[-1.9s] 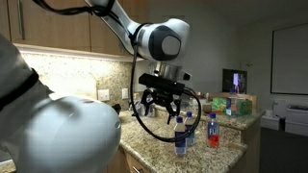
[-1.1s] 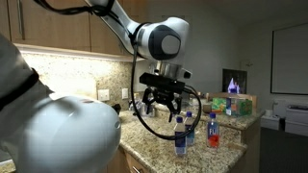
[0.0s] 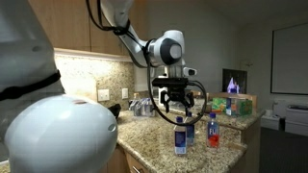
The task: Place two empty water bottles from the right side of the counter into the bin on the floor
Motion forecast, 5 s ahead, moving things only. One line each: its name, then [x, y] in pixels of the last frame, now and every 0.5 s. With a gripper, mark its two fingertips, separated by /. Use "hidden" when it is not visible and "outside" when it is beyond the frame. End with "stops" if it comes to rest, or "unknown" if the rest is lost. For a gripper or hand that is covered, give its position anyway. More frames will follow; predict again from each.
clear water bottle with blue cap: [180, 136] [180, 136] [180, 136] [181, 137] [193, 138] [214, 138] [239, 145] [249, 155] [258, 165] [263, 170] hidden
gripper: [186, 115]/[169, 113] [188, 121]/[172, 118] [183, 125]/[175, 123] [183, 125]/[176, 123] [196, 127]/[189, 125] [221, 125]/[213, 120] [251, 133]/[242, 127] [258, 148]/[250, 141] [261, 151]/[253, 144] [281, 171]/[273, 163] outside

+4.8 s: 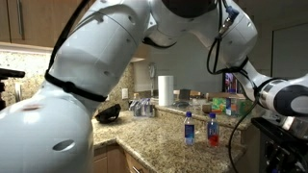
gripper: outside outside outside outside outside outside outside outside/[252, 153] [234, 130]/[211, 119] [217, 105]/[198, 99] [214, 102]/[195, 97]

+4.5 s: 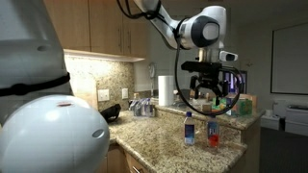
clear water bottle with blue cap: [190, 129] [190, 129] [190, 129] [190, 129] [190, 129] [190, 129] [192, 130] [207, 131] [226, 144] [245, 159] [262, 171]
gripper: [217, 105]/[198, 99] [213, 101]/[194, 97] [202, 101]/[186, 98] [202, 116]/[186, 113] [196, 112]/[182, 110] [193, 116]/[186, 114] [194, 116]/[189, 115] [208, 113]/[201, 112] [255, 119]/[246, 116] [275, 140]/[267, 135] [275, 165]/[268, 159]

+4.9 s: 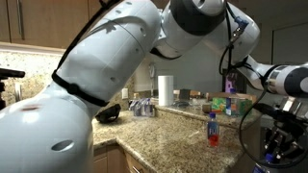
gripper: [274, 163]/[267, 157] [275, 166]/[269, 160] outside outside outside outside outside outside outside outside outside

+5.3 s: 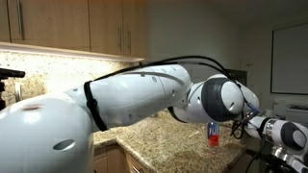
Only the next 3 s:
gripper: outside outside [287, 169]/[259, 161] [262, 155]/[238, 151] [238, 144]/[215, 141] [213, 134]/[191, 133] [196, 125]/[174, 125]

